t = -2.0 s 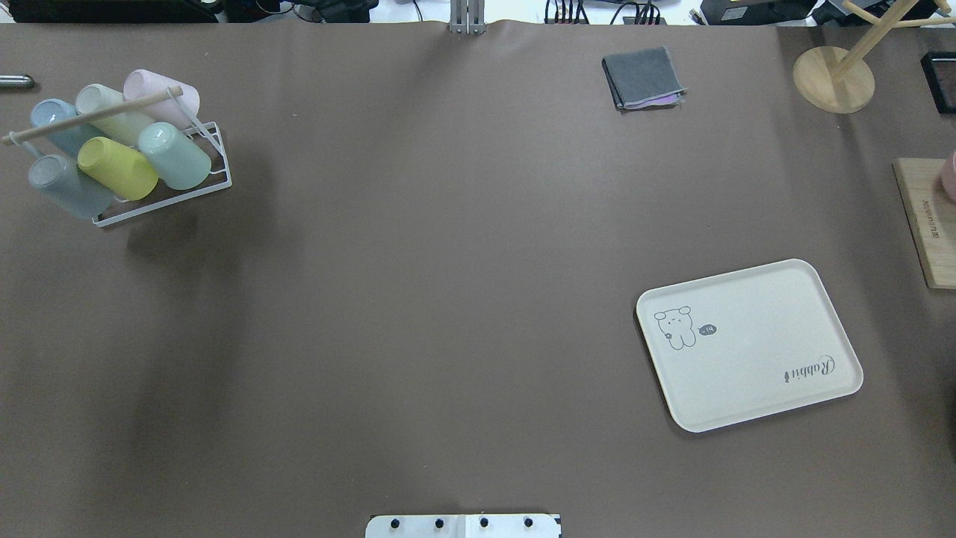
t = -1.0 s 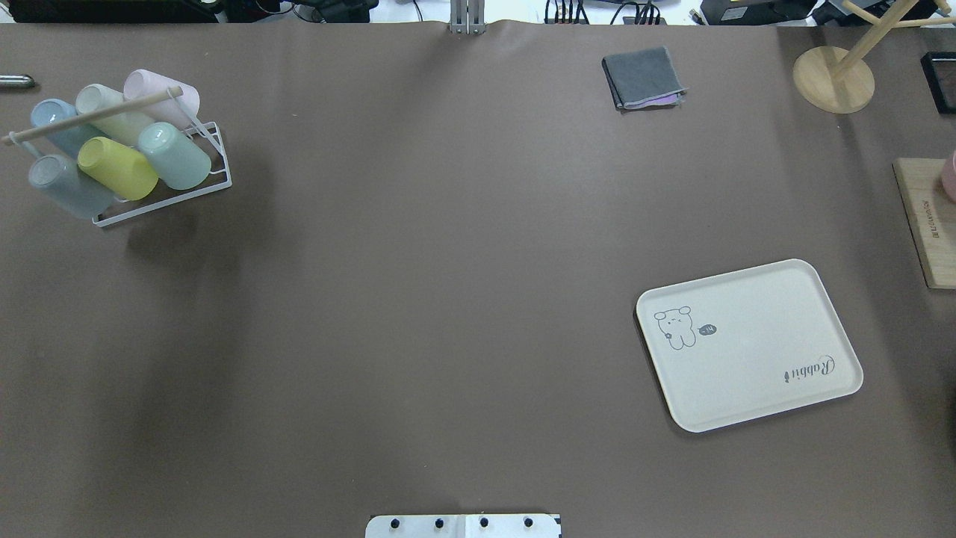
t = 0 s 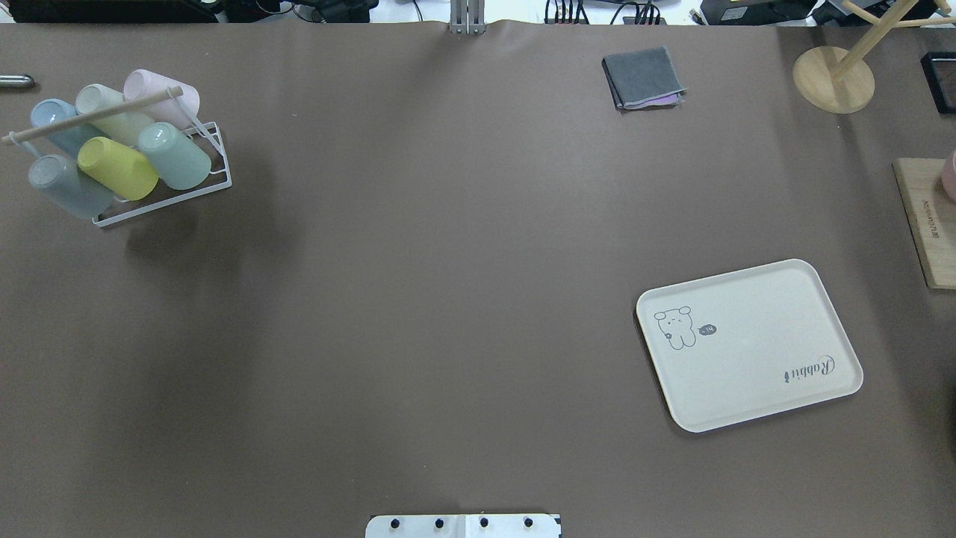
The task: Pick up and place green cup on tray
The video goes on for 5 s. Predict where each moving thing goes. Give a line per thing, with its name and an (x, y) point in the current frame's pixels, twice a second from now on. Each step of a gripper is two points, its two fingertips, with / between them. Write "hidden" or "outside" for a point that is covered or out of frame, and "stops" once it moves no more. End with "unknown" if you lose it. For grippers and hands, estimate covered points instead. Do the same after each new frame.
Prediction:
white rabbit-print tray: (750, 345) (750, 345) (750, 345) (750, 345) (750, 345) (750, 345) (750, 345) (750, 345) (750, 345) (748, 344) (731, 337)
robot's left gripper: outside outside outside outside outside outside/(6, 125) (99, 83)/(90, 148) (161, 108)/(125, 158) (164, 103)/(111, 141) (187, 120)/(128, 148) (198, 135)/(141, 161)
robot's right gripper: outside outside outside outside (892, 243)/(955, 252) (822, 253)/(881, 254) (814, 289)/(864, 285) (824, 321)/(870, 314) (819, 332)/(857, 325) (832, 332)/(836, 331) (824, 328)/(827, 327)

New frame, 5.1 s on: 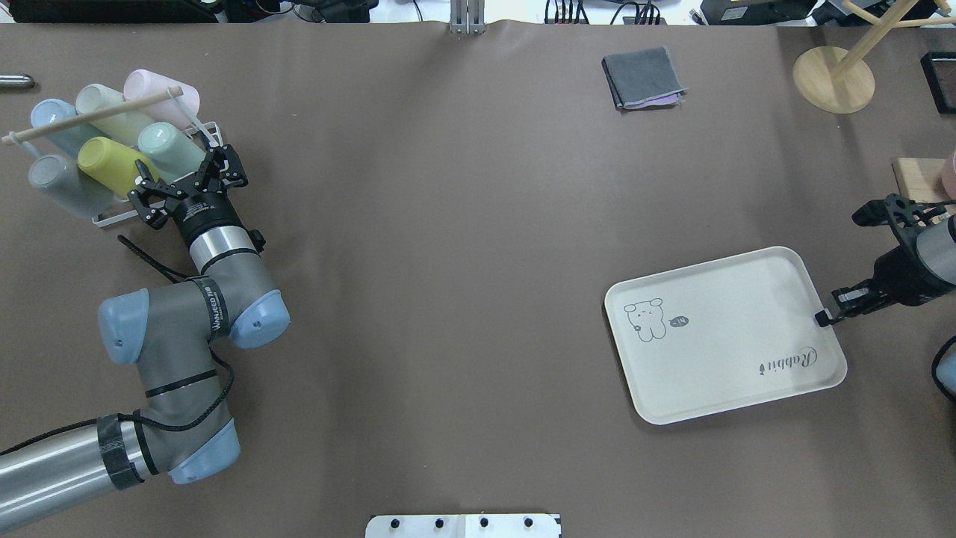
green cup: (175, 155) (175, 155) (175, 155) (173, 155) (171, 155) (170, 154) (168, 153) (165, 151) (162, 146) (158, 136) (146, 128)
white rabbit-print tray: (726, 335) (672, 285) (552, 235) (487, 229) (467, 240) (462, 256) (465, 284) stops
robot's left gripper: (199, 137)/(143, 163) (202, 143)/(147, 168) (201, 142)/(146, 167) (199, 146)/(146, 170) (196, 144)/(142, 169) (194, 143)/(141, 167) (193, 143)/(141, 166) (187, 142)/(146, 160) (183, 136)/(145, 153) (182, 126)/(142, 143) (167, 121)/(126, 139)
robot's right gripper: (818, 322)/(821, 321) (752, 273)/(754, 273) (639, 232)/(642, 233) (572, 237)/(575, 237) (554, 255)/(557, 255) (558, 276)/(561, 276) (555, 287)/(558, 287) (556, 289)/(559, 290) (555, 291)/(558, 292) (551, 274)/(582, 280) (639, 224)/(689, 237)

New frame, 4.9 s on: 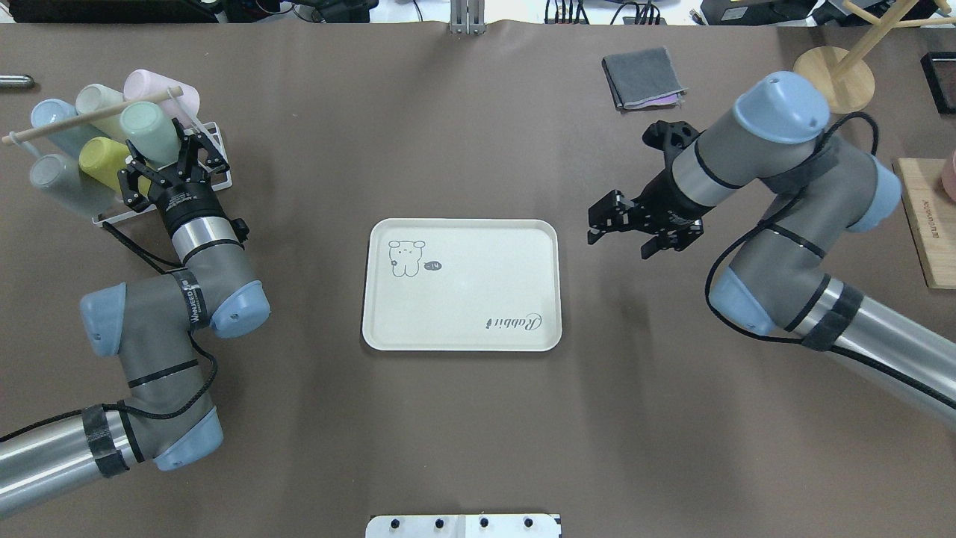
green cup: (151, 133) (135, 116) (153, 107) (175, 100) (217, 102) (273, 112) (330, 129) (393, 166) (447, 189) (468, 199) (468, 225)
robot's left gripper: (172, 124)/(130, 141) (158, 108)/(114, 126) (156, 88)/(109, 105) (207, 97)/(160, 107) (245, 87)/(204, 101) (296, 95)/(272, 120) (351, 106)/(347, 146) (392, 141)/(405, 189) (437, 182)/(459, 218) (461, 189)/(481, 221) (455, 210)/(473, 243)
robot's right gripper: (605, 235)/(654, 249) (753, 195)/(808, 200) outside outside outside outside outside stops

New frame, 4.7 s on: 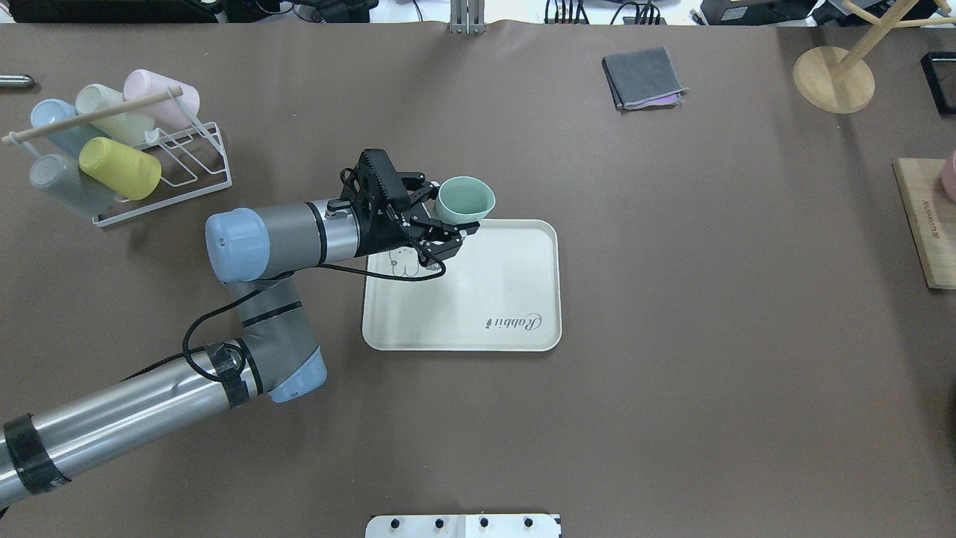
green cup: (465, 203) (471, 241) (476, 255) (474, 264) (433, 272) stops
robot's left gripper: (457, 194)/(476, 227) (462, 229)/(479, 261) (474, 252)/(490, 286) (472, 252)/(488, 285) (429, 251)/(448, 297) (413, 252)/(431, 300) (412, 229)/(433, 279) (369, 174)/(400, 220) (251, 76)/(294, 127) (87, 5)/(139, 53) outside

